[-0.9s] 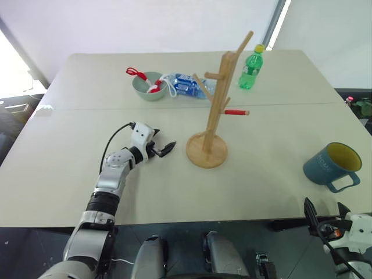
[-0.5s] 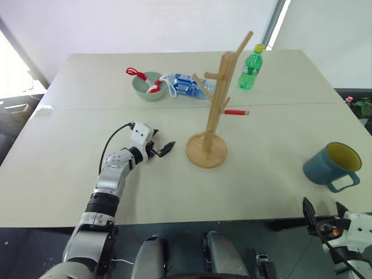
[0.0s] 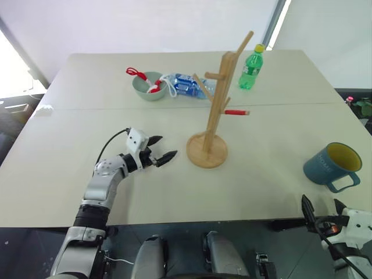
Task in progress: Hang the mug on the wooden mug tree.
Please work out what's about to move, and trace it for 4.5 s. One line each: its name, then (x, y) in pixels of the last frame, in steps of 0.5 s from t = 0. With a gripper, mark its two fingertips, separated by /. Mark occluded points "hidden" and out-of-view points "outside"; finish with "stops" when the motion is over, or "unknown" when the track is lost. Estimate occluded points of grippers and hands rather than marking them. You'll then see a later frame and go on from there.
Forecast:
blue mug with yellow interior: (332, 166) (332, 166) (333, 166) (333, 166) (329, 164) (294, 153) (260, 141) (235, 134) (225, 134) (226, 137)
left gripper: (163, 137)/(177, 151) (197, 171)/(202, 199) (204, 171)/(209, 200) (212, 170)/(216, 201) (213, 168)/(218, 198) (201, 157)/(207, 185) (188, 146)/(196, 172) (180, 138)/(189, 163) (177, 129)/(187, 153) (176, 124)/(186, 148)
right gripper: (303, 195)/(334, 199) (315, 190)/(348, 196) (322, 186)/(345, 190) (329, 182)/(342, 184) (331, 176)/(337, 176) (303, 150)/(308, 148) (276, 124)/(279, 120) (252, 112)/(255, 107) (238, 113)/(240, 108) (232, 116)/(238, 100)

